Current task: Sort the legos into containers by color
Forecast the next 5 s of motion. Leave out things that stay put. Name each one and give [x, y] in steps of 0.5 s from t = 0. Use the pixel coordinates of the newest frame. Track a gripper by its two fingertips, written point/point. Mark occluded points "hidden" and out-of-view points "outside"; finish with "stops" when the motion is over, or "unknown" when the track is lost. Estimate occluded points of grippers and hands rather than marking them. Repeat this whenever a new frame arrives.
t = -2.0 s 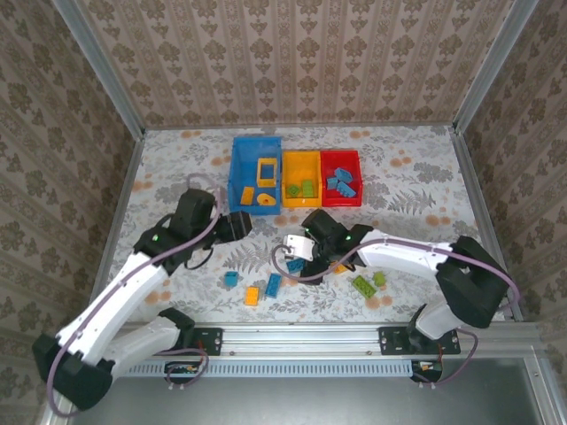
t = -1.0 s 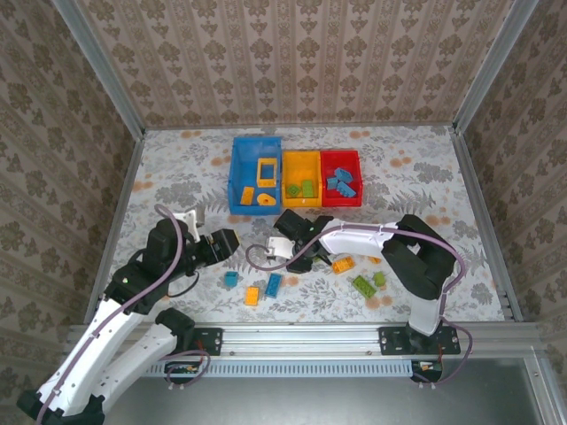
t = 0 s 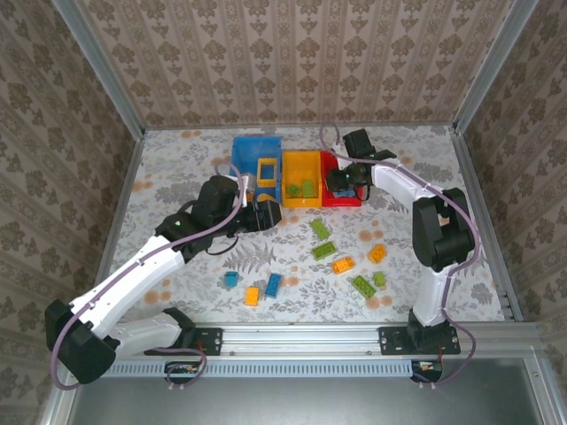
short orange lego brick: [252, 296] [252, 296] [252, 296] [252, 296] hidden hidden hidden hidden [245, 179] stops
robot's left gripper: [262, 214]/[279, 212] [262, 215]/[279, 213] [246, 245]/[267, 244] [240, 297]/[262, 298] [242, 300]/[259, 302] [248, 282]/[258, 284] [244, 196]/[254, 196] [246, 178]/[255, 178] [248, 177]/[260, 177] [242, 170]/[260, 170] [222, 203]/[245, 202]
robot's right gripper: [331, 184]/[338, 183] [330, 182]/[339, 182] [324, 176]/[342, 174] [300, 242]/[314, 229] [300, 247]/[314, 232] [302, 246]/[315, 232] [289, 213]/[306, 201] [284, 200]/[303, 190] [286, 203]/[305, 192] [309, 216]/[329, 207] [289, 272]/[306, 255]

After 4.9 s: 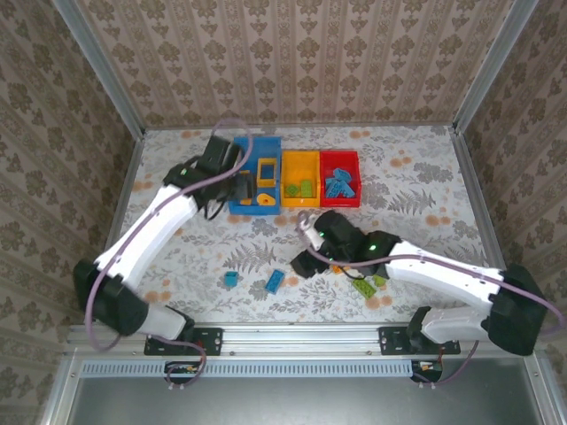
long blue lego brick: [275, 282] [275, 282] [275, 282] [275, 282] hidden [340, 174] stops
robot's left gripper: [227, 188]/[249, 186] [210, 242]/[231, 242] [204, 256]/[225, 259] [210, 255]/[230, 258] [256, 214]/[275, 217] [281, 193]/[300, 196] [274, 199]/[294, 201] [288, 230]/[309, 232] [307, 234]/[329, 232] [309, 235]/[323, 232] [302, 228]/[311, 227]
robot's right gripper: [295, 260]/[313, 244] [267, 269]/[289, 264] [262, 281]/[286, 287] [274, 274]/[282, 276] [330, 194]/[338, 196] [340, 168]/[351, 169] [335, 164]/[354, 165] [338, 209]/[360, 206] [344, 229]/[364, 223] [346, 233]/[367, 227] [345, 233]/[365, 228]

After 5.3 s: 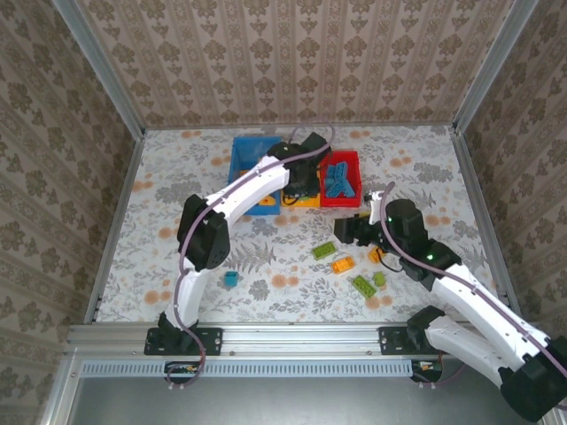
small blue square lego: [230, 279] [230, 279] [230, 279] [230, 279] [230, 279] hidden hidden hidden hidden hidden [332, 170]
robot's left gripper: [298, 195]/[307, 194] [294, 173]/[304, 172] [295, 174]/[309, 173] [260, 171]/[278, 167] [187, 245]/[205, 236] [162, 255]/[181, 246] [159, 260]/[179, 253] [181, 249]/[200, 245] [261, 217]/[279, 217] [289, 193]/[306, 193] [292, 202]/[310, 206]
robot's right gripper: [335, 221]/[354, 217] [328, 202]/[348, 200] [330, 202]/[350, 200] [292, 249]/[308, 232] [245, 297]/[253, 274] [220, 281]/[241, 272] [221, 281]/[240, 279] [240, 269]/[249, 267] [327, 194]/[337, 195] [342, 174]/[351, 175] [335, 172]/[356, 173]

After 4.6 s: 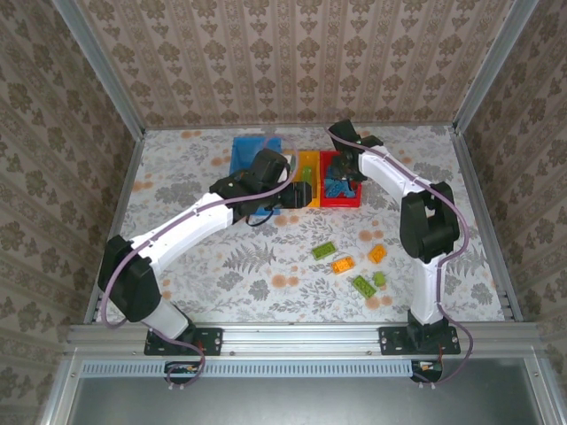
chunky orange lego piece: [377, 253] [377, 253] [377, 253] hidden hidden hidden hidden hidden hidden [253, 173] [253, 172]
robot's left gripper: [290, 195]/[307, 195] [294, 207]/[312, 212] [330, 234]/[345, 247] [365, 242]/[382, 260] [368, 249]/[380, 262] [364, 241]/[368, 245] [300, 180]/[306, 182] [253, 166]/[259, 166] [251, 165]/[257, 165] [246, 169]/[260, 169] [249, 163]/[270, 164]
robot's right gripper: [340, 174]/[352, 175] [336, 170]/[359, 171] [376, 200]/[402, 205] [406, 223]/[433, 231] [411, 225]/[439, 233] [405, 223]/[432, 230] [364, 203]/[388, 207] [301, 201]/[324, 197] [299, 197]/[322, 193] [317, 209]/[340, 206] [321, 232]/[343, 234]

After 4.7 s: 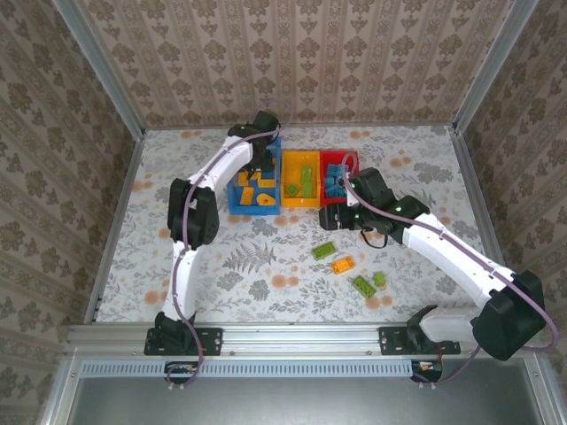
long green lego brick: [323, 251] [323, 251] [323, 251] [323, 250] hidden [297, 175] stops
robot's left gripper: [245, 168]/[262, 168] [261, 186]/[282, 190] [256, 229]/[276, 236] [250, 232]/[270, 239] [254, 220]/[275, 226] [269, 208]/[290, 214] [281, 206]/[303, 214] [314, 241]/[333, 252] [326, 256]/[349, 251] [331, 277]/[352, 264] [341, 277]/[350, 270]
robot's right gripper: [323, 218]/[347, 216] [317, 243]/[338, 248] [314, 246]/[331, 260] [315, 249]/[325, 259] [304, 214]/[311, 218] [294, 167]/[301, 169] [293, 171]/[311, 174] [345, 192]/[369, 195] [378, 219]/[404, 222] [383, 221]/[409, 222] [385, 222]/[411, 224]

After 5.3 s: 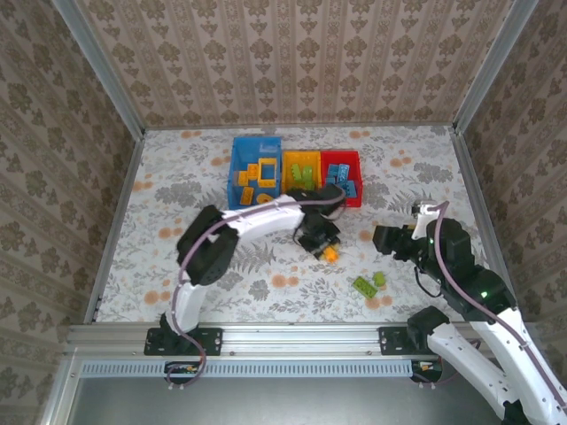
long orange lego brick: [329, 252] [304, 230] [279, 208] [256, 187] [256, 187] [256, 187] hidden hidden hidden hidden hidden
small green lego piece: [379, 279] [379, 279] [379, 279] [379, 279] [379, 279] [378, 278] [371, 257] [366, 238] hidden hidden hidden
robot's left gripper: [324, 256]/[332, 250] [242, 196]/[250, 192] [247, 187]/[256, 185] [242, 182]/[261, 179] [294, 219]/[311, 231] [300, 231]/[315, 245] [300, 224]/[315, 238] [279, 191]/[300, 198] [259, 188]/[281, 193] [252, 195]/[274, 200] [272, 204]/[292, 211]
robot's right gripper: [377, 227]/[402, 227] [330, 231]/[350, 227] [327, 220]/[349, 218] [357, 243]/[379, 250] [372, 269]/[390, 288] [374, 270]/[382, 285] [373, 269]/[377, 276] [350, 214]/[356, 219] [307, 181]/[314, 183] [293, 175]/[301, 178] [290, 176]/[311, 179]

